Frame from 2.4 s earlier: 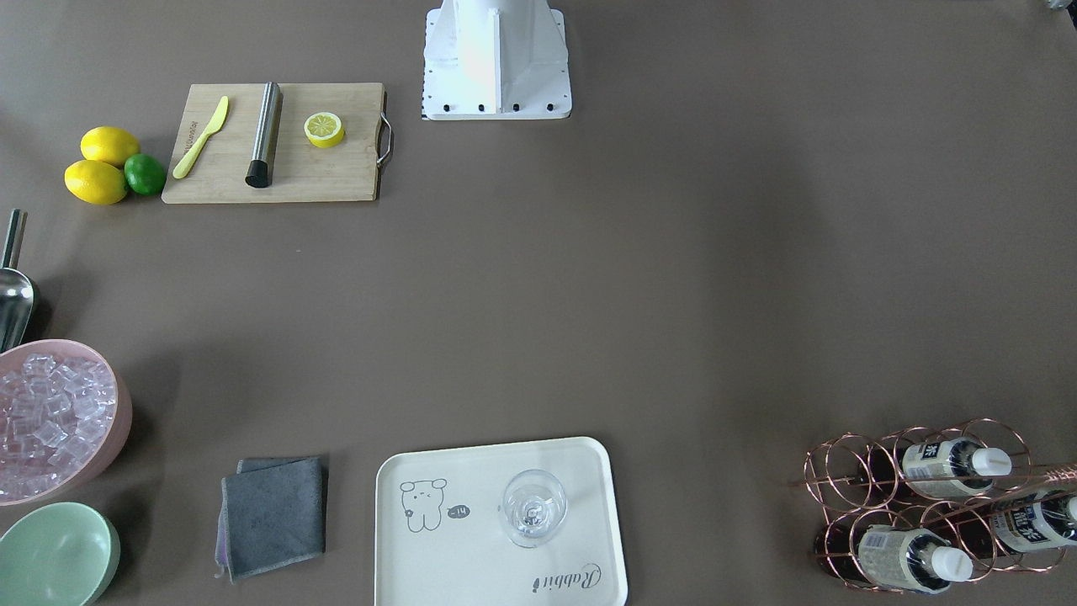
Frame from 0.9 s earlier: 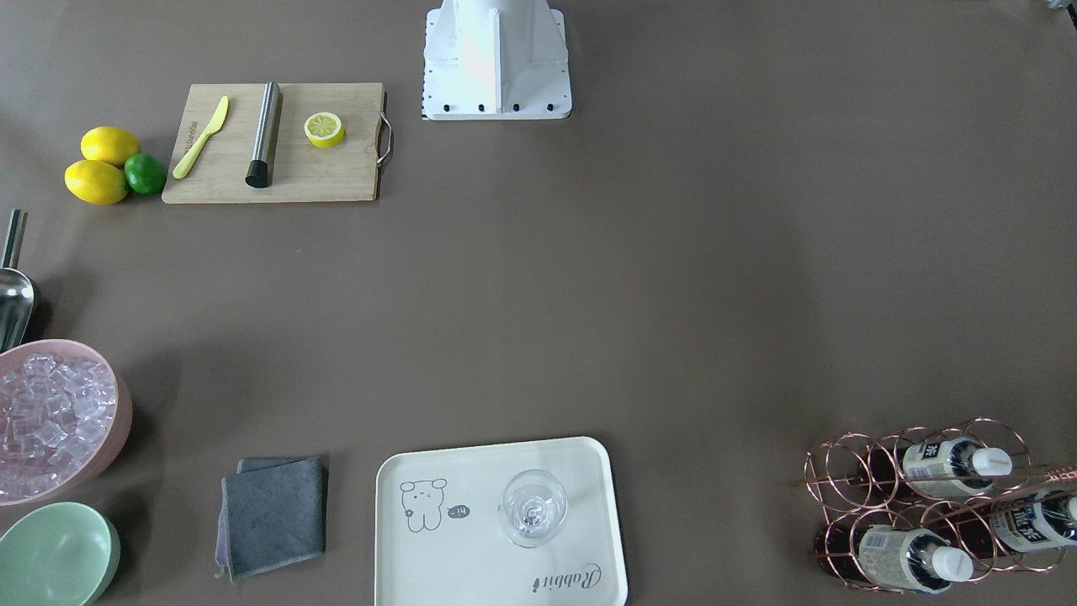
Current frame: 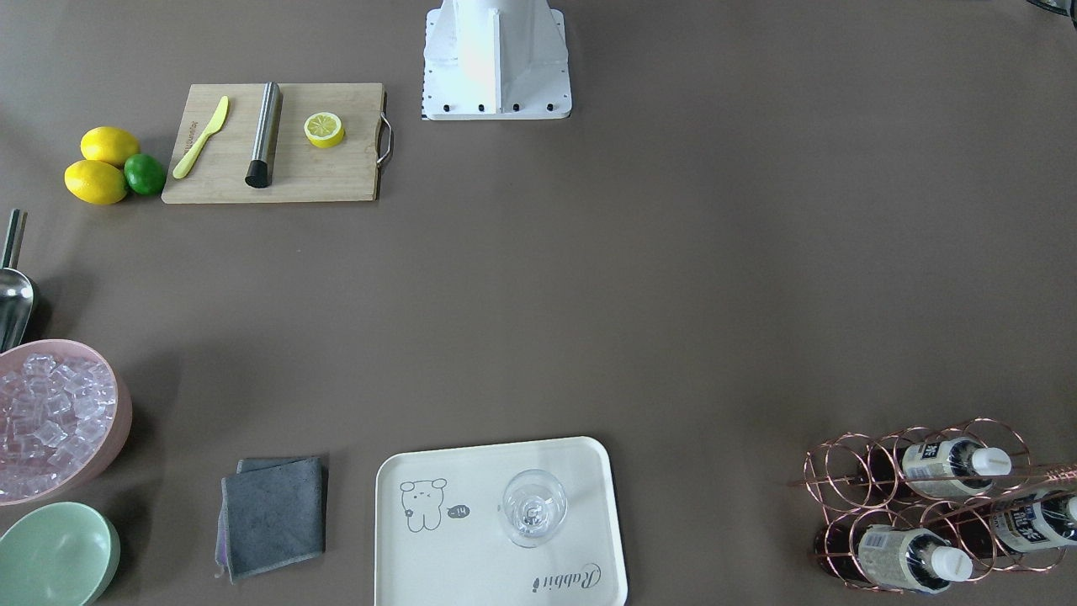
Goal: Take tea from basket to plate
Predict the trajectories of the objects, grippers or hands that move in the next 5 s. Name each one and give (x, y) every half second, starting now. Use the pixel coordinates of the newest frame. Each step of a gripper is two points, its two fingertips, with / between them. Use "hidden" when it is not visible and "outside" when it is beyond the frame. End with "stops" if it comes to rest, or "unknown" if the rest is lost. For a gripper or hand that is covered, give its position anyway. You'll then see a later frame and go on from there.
copper wire basket: (936, 503) (936, 503) (936, 503) (936, 503) (934, 492) (928, 447) (933, 381) (937, 314) (870, 275) (745, 259) (619, 242)
tea bottle with white cap: (895, 556) (895, 556) (895, 556) (895, 556) (897, 548) (902, 510) (900, 437) (899, 364) (826, 319) (695, 295) (563, 271)
tea bottle with white cap: (936, 466) (936, 466) (936, 466) (936, 466) (936, 454) (936, 406) (936, 341) (937, 276) (869, 239) (746, 224) (622, 209)
tea bottle with white cap: (1023, 524) (1023, 524) (1023, 524) (1023, 524) (1027, 514) (1038, 472) (1037, 401) (1035, 331) (961, 293) (826, 282) (692, 270)
robot's left gripper: outside outside outside/(1061, 434) outside/(1068, 469) outside outside outside/(1075, 262) outside (984, 214)/(971, 198) (759, 196)/(752, 179) (596, 153)/(593, 138)

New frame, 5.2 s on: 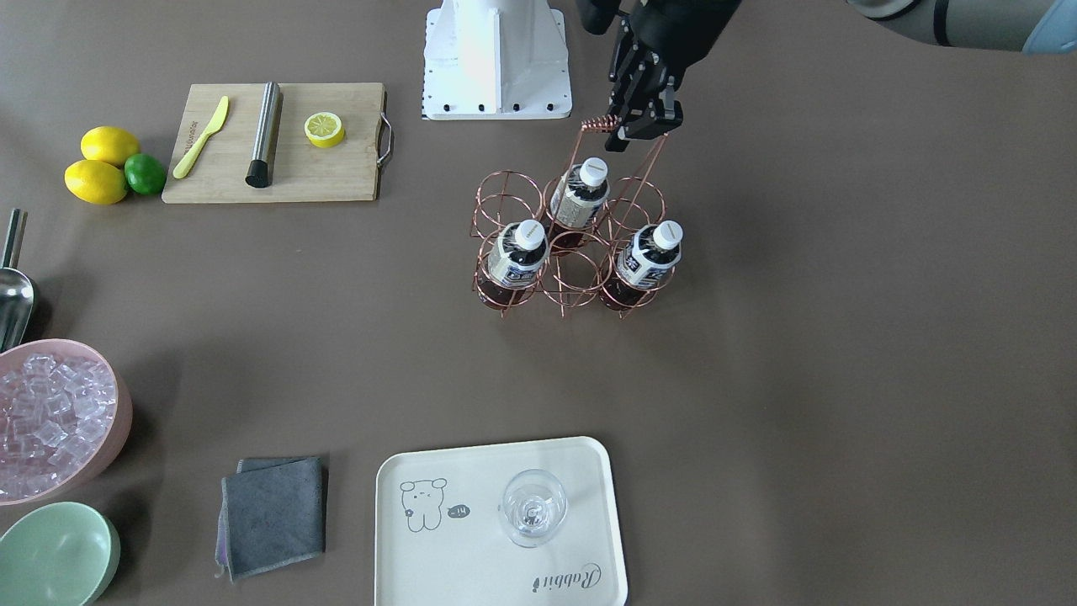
copper wire basket: (572, 236) (537, 212) (517, 199) stops
tea bottle with white cap: (513, 263) (477, 239) (456, 226) (456, 226) (457, 226) (459, 227) (460, 228) (461, 229) (461, 230) (461, 231) (459, 241)
tea bottle with white cap: (576, 204) (537, 179) (513, 165) stops
tea bottle with white cap: (641, 266) (603, 233) (581, 214) stops
robot's left gripper: (561, 140)/(558, 125) (516, 127)/(514, 112) (513, 130)/(511, 115) (516, 129)/(513, 115) (523, 132)/(520, 118) stops
robot's right gripper: outside outside outside (160, 280)/(94, 274) (320, 274)/(256, 256) (447, 272)/(382, 252) (494, 243)/(434, 222) (496, 229)/(441, 209) (490, 207)/(453, 192) (482, 197)/(458, 188) (472, 179)/(448, 170)

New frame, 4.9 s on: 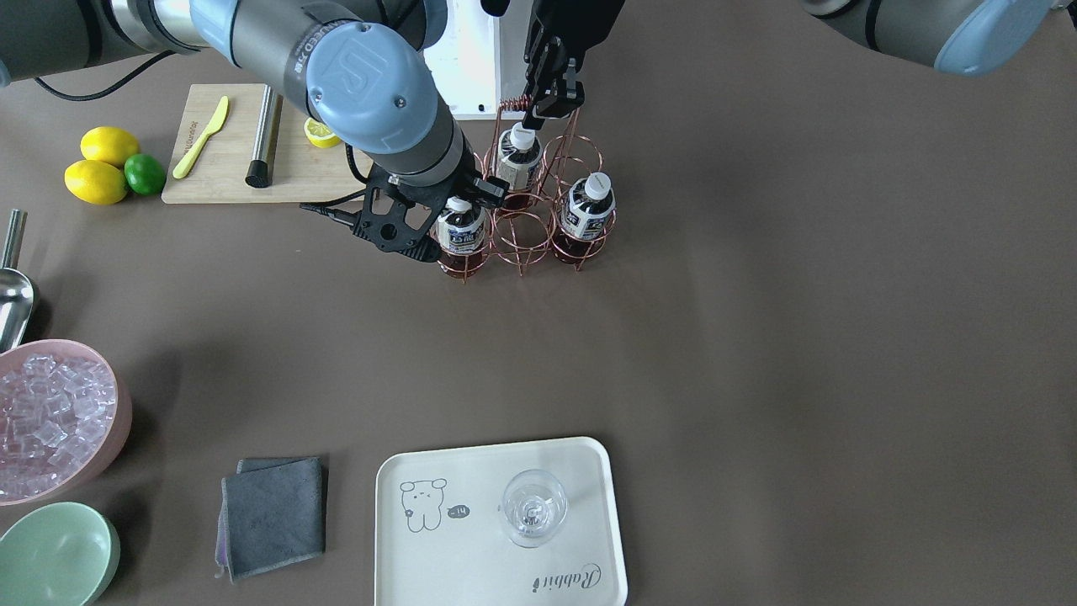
copper wire basket: (518, 199) (518, 200) (517, 201) (526, 210) (555, 233) (708, 289) (827, 331) (837, 337) (872, 373) (927, 433) (960, 484)
tea bottle with white cap: (461, 232) (446, 287) (431, 342) (416, 402) (401, 469) (410, 508) (422, 526) (426, 528) (426, 524) (424, 516) (422, 512)
tea bottle with white cap: (517, 167) (519, 169) (520, 170) (530, 179) (556, 200) (701, 246) (817, 282) (833, 292) (876, 329) (942, 387) (982, 438)
tea bottle with white cap: (584, 215) (587, 220) (590, 224) (603, 234) (633, 256) (802, 283) (930, 307) (933, 325) (970, 377) (1035, 456) (1071, 520)
robot's left gripper: (525, 136)/(522, 121) (526, 135)/(523, 121) (533, 138)/(529, 124) (558, 140)/(554, 125) (616, 132)/(608, 116) (824, 154)/(807, 138) (968, 218)/(944, 203) (1046, 262)/(1020, 246) outside/(1067, 289) outside outside
robot's right gripper: (475, 186)/(451, 176) (451, 148)/(424, 137) (426, 198)/(396, 186) (414, 380)/(384, 370) (385, 454)/(355, 448) (412, 478)/(380, 477) (416, 479)/(385, 482) (428, 473)/(390, 478) (431, 453)/(367, 464) (320, 394)/(246, 407) (133, 350)/(50, 362)

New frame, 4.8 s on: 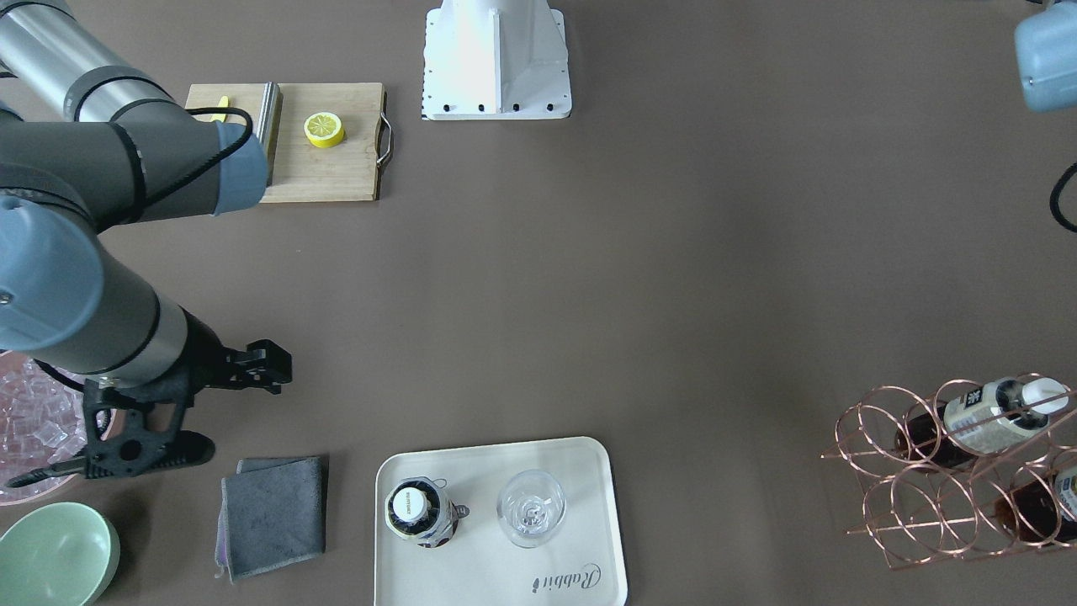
copper wire basket: (959, 468) (962, 506) (952, 507) (941, 497) (937, 499) (932, 500) (924, 502) (916, 504) stops
tea bottle with white cap: (979, 421) (984, 461) (973, 468) (957, 462) (952, 463) (946, 465) (937, 467) (929, 469) stops
tea bottle with white cap: (1072, 502) (1071, 546) (1053, 553) (1034, 545) (1028, 543) (1022, 542) (1015, 540) (1009, 539) stops
robot's right gripper: (225, 370)/(144, 382) outside outside outside outside outside outside outside outside outside outside

